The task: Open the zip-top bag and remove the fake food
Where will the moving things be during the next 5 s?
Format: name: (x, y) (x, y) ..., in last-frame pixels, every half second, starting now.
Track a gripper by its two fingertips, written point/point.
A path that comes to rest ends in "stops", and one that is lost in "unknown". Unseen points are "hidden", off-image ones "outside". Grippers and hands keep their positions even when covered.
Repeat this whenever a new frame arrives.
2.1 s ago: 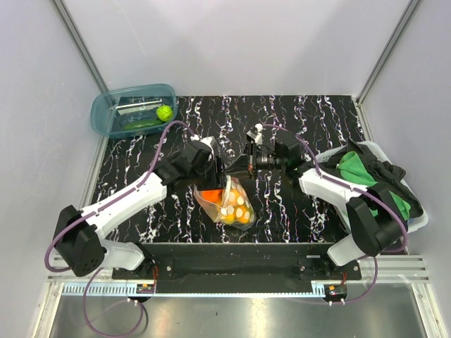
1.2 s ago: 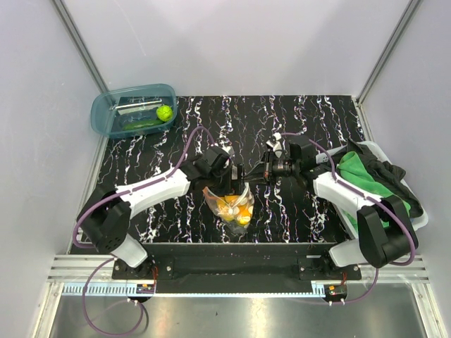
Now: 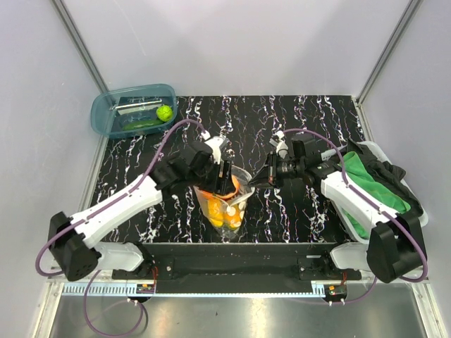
yellow-orange fake peach: (227, 187) (212, 142) (174, 106) (145, 101) (142, 110) (136, 103) stops
fake orange: (208, 190) (214, 187) (214, 189) (215, 190) (217, 190) (219, 189) (215, 191) (211, 193) (208, 194) (205, 196) (203, 198)
long yellow fake fruit: (215, 211) (217, 212) (218, 212) (220, 213) (222, 214) (224, 214) (225, 214) (224, 213) (220, 212) stops
orange-green fake mango: (233, 215) (235, 211) (236, 211) (237, 211) (240, 211) (241, 211) (241, 210) (240, 208) (237, 208) stops
robot's left gripper: (217, 183)/(233, 188) (206, 141)/(219, 142) (158, 110)/(166, 98) (139, 109)/(148, 95) (134, 106)/(143, 90) (183, 136)/(194, 129) (217, 174)/(224, 175) (209, 181)/(216, 182) (211, 187)/(220, 188) (201, 190)/(217, 192) (201, 190)/(214, 193)
robot's right gripper: (248, 185)/(248, 185) (253, 188)/(253, 188) (254, 191)/(254, 191) (253, 187)/(253, 187) (255, 188)/(255, 188) (254, 185)/(254, 185) (241, 183)/(241, 183) (222, 173)/(222, 173) (224, 179)/(224, 179) (225, 182)/(225, 182) (226, 183)/(226, 183)

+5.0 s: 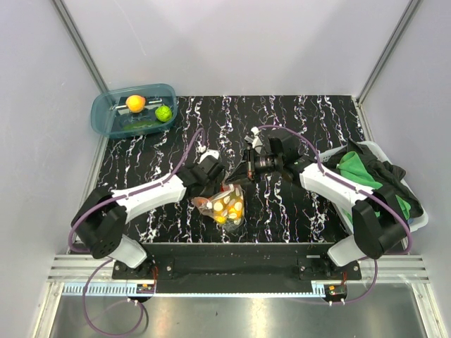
clear dotted zip-top bag: (220, 204) (222, 201) (224, 198) (225, 198) (224, 199) (227, 199) (227, 198) (227, 196) (228, 197) (227, 200) (228, 203)
fake orange: (203, 199) (208, 195) (216, 185) (202, 160) (164, 117) (155, 108) (156, 101) (160, 103) stops
red fake tomato: (220, 189) (221, 189) (223, 190) (223, 191) (223, 192) (225, 192) (225, 190) (226, 190) (228, 190) (228, 191) (228, 194)
robot's left gripper: (200, 190)/(215, 193) (208, 189)/(217, 190) (215, 185)/(222, 187) (205, 156)/(214, 158) (156, 109)/(163, 104) (136, 108)/(142, 93) (152, 105)/(157, 94) (211, 166)/(219, 165) (226, 185)/(234, 185) (223, 198)/(230, 197) (218, 205)/(233, 204)
robot's right gripper: (226, 183)/(226, 183) (229, 185)/(229, 185) (235, 189)/(235, 189) (240, 196)/(240, 196) (243, 199)/(243, 199) (248, 197)/(248, 197) (246, 192)/(246, 192) (242, 186)/(242, 186) (239, 185)/(239, 185) (238, 184)/(238, 184) (240, 189)/(240, 189)

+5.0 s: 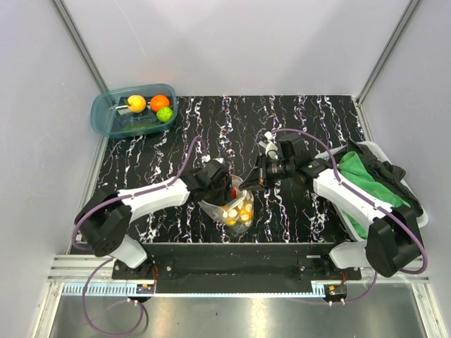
long yellow fake fruit: (227, 213) (225, 212) (227, 205) (215, 168) (182, 124) (150, 99) (148, 119) hidden (154, 120) stops
orange-green fake mango: (242, 210) (240, 214) (237, 219) (234, 221) (233, 221) (234, 221) (234, 220) (233, 220) (234, 219) (238, 216) (243, 207)
red fake tomato: (228, 194) (230, 195) hidden (221, 202) (221, 202) (222, 201) (225, 199) (225, 199) (226, 198) (227, 198) (225, 195)
robot's left gripper: (218, 204)/(233, 203) (222, 204)/(231, 204) (227, 203)/(237, 206) (216, 168)/(225, 172) (181, 111)/(188, 108) (142, 95)/(145, 85) (141, 111)/(147, 92) (192, 139)/(201, 136) (232, 189)/(238, 191) (232, 197)/(238, 198) (228, 197)/(235, 198)
robot's right gripper: (240, 188)/(240, 188) (242, 191)/(242, 191) (245, 189)/(245, 189) (247, 193)/(247, 193) (247, 195)/(247, 195) (250, 194)/(250, 194) (252, 192)/(252, 192) (250, 190)/(250, 190) (248, 187)/(248, 187) (245, 184)/(245, 184) (232, 176)/(232, 176)

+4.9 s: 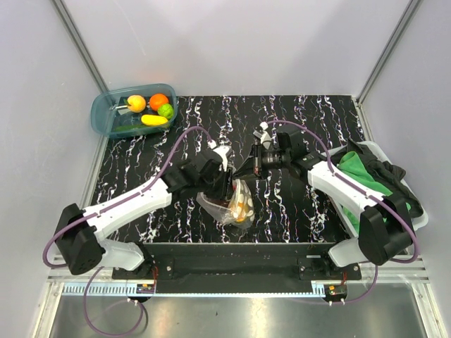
clear dotted zip-top bag: (227, 200) (230, 201) (234, 199) (235, 197) (228, 196) (231, 196) (231, 200) (229, 203) (226, 205) (231, 209) (232, 210)
orange-green fake mango: (242, 208) (245, 205) (247, 201) (245, 200) (239, 204) (240, 204) (238, 202) (235, 194) (227, 162) (194, 114) (134, 95)
red fake tomato: (225, 195) hidden hidden hidden hidden hidden hidden (216, 201) (212, 206) (217, 212) (218, 213)
robot's left gripper: (228, 194)/(234, 196) (229, 201)/(237, 203) (235, 203)/(251, 205) (236, 196)/(251, 199) (223, 193)/(239, 195) (232, 198)/(247, 200) (234, 199)/(243, 201) (227, 190)/(237, 194) (225, 168)/(234, 172) (185, 109)/(191, 104) (128, 101)/(129, 92)
robot's right gripper: (233, 177)/(233, 177) (235, 179)/(235, 179) (249, 181)/(249, 181) (251, 177)/(251, 177) (238, 172)/(238, 172) (248, 175)/(248, 175) (248, 181)/(248, 181) (253, 183)/(253, 183) (255, 187)/(255, 187) (256, 191)/(256, 191) (257, 194)/(257, 194)

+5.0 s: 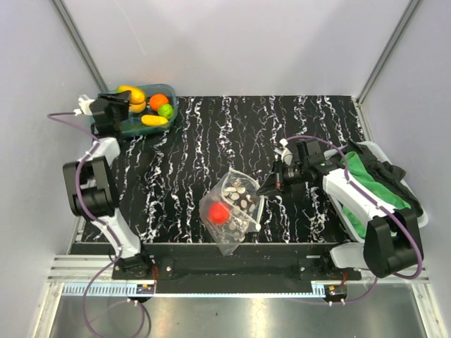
clear dotted zip-top bag: (232, 210) (233, 208) (233, 205) (227, 209) (223, 213) (221, 213) (219, 211) (222, 208) (224, 203) stops
orange-green fake mango: (131, 94) (143, 110) (140, 113) stops
red fake tomato: (218, 213) (222, 212) (223, 209) (215, 212) (212, 215) (214, 214) (212, 210) (222, 199) (226, 194) (223, 201) (215, 214)
robot's left gripper: (127, 100)/(127, 91) (127, 106)/(130, 87) (198, 128)/(211, 124) (224, 178)/(233, 179) (228, 187)/(234, 188) (223, 199)/(229, 201) (206, 203)/(223, 210) (204, 200)/(224, 210) (217, 194)/(224, 198) (220, 193)/(220, 193) (212, 199)/(223, 203)
robot's right gripper: (257, 194)/(257, 194) (256, 189)/(256, 189) (255, 184)/(255, 184) (248, 189)/(248, 189) (243, 189)/(243, 189) stops

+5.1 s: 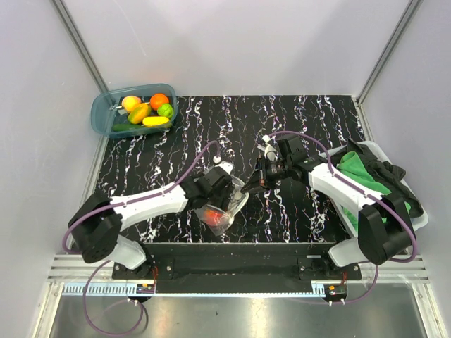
clear dotted zip-top bag: (221, 204) (221, 208) (221, 209) (219, 200) (219, 190) (220, 181) (223, 176) (220, 167) (232, 134) (255, 165) (257, 170)
red fake tomato: (214, 216) (215, 217) (216, 215) (220, 198) (225, 180) (228, 167) (230, 164) (242, 156) (250, 138) (228, 128) (172, 115)
robot's left gripper: (211, 201)/(226, 206) (209, 207)/(230, 216) (213, 208)/(228, 214) (216, 191)/(231, 197) (209, 183)/(225, 186) (221, 162)/(239, 164) (228, 161)/(240, 153) (239, 155)/(243, 154) (256, 128)/(249, 124) (240, 124)/(238, 120) (161, 117)/(172, 108)
robot's right gripper: (242, 192)/(242, 192) (242, 192)/(242, 192) (243, 192)/(243, 192) (243, 187)/(243, 187) (244, 176)/(244, 176) (246, 166)/(246, 166) (253, 164)/(253, 164) (253, 168)/(253, 168) (256, 156)/(256, 156) (278, 146)/(278, 146) (277, 152)/(277, 152)

